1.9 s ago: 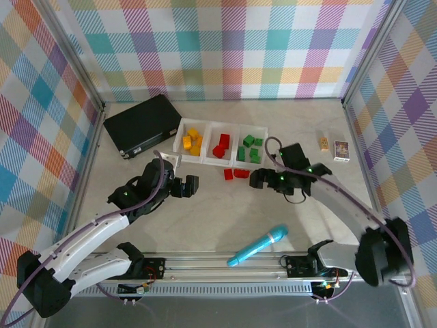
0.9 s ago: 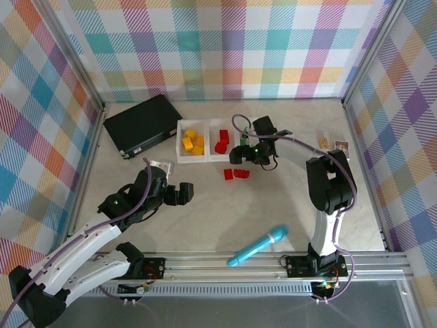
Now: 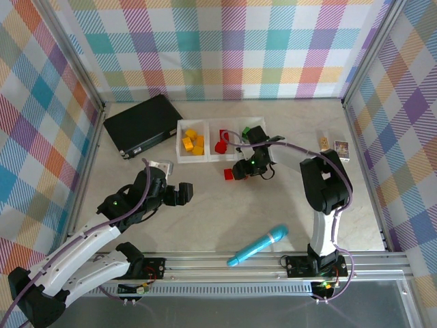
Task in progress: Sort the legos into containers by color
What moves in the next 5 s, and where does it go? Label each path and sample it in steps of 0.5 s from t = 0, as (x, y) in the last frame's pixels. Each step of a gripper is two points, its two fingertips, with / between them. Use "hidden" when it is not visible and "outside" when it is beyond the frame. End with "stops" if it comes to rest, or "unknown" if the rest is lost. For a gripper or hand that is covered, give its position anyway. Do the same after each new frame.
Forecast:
long red lego brick: (241, 174) hidden hidden (224, 132) (222, 136) (219, 142) (216, 147) stops
robot's left gripper: (164, 184)/(189, 187) (165, 186)/(189, 188) (164, 187)/(188, 189) (163, 189)/(188, 190) (162, 191)/(187, 193) (162, 191)/(187, 192) (161, 191)/(185, 192) (161, 192)/(185, 192) (160, 194)/(184, 194) stops
robot's right gripper: (236, 177)/(247, 174) (237, 178)/(246, 174) (239, 177)/(243, 175) (231, 155)/(235, 153) (219, 145)/(224, 143) (215, 143)/(229, 139) (223, 145)/(242, 142) (234, 175)/(257, 174) (224, 181)/(246, 179) (219, 176)/(236, 174) (222, 176)/(233, 174)

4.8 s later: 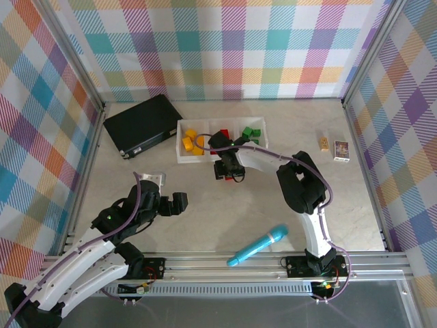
square red lego brick: (228, 174) (228, 174) hidden hidden hidden hidden (214, 131) stops
robot's left gripper: (160, 195)/(183, 196) (160, 196)/(184, 196) (160, 196)/(184, 197) (160, 196)/(184, 197) (160, 196)/(184, 196) (162, 195)/(186, 195) (164, 195)/(187, 194) (154, 184)/(179, 183) (137, 144)/(167, 142) (126, 141)/(153, 134) (129, 151)/(155, 146)
robot's right gripper: (221, 176)/(234, 174) (225, 176)/(233, 174) (227, 170)/(233, 169) (212, 127)/(218, 126) (214, 130)/(219, 129) (215, 131)/(220, 130) (209, 132)/(223, 131) (211, 118)/(234, 116) (248, 126)/(272, 115) (279, 152)/(303, 146) (287, 163)/(310, 162)

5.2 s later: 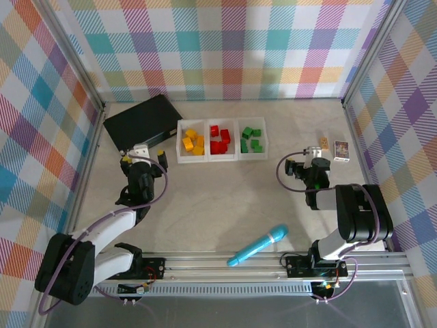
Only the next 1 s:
robot's left gripper: (131, 156)/(157, 151) (133, 165)/(157, 162) (135, 164)/(158, 161)

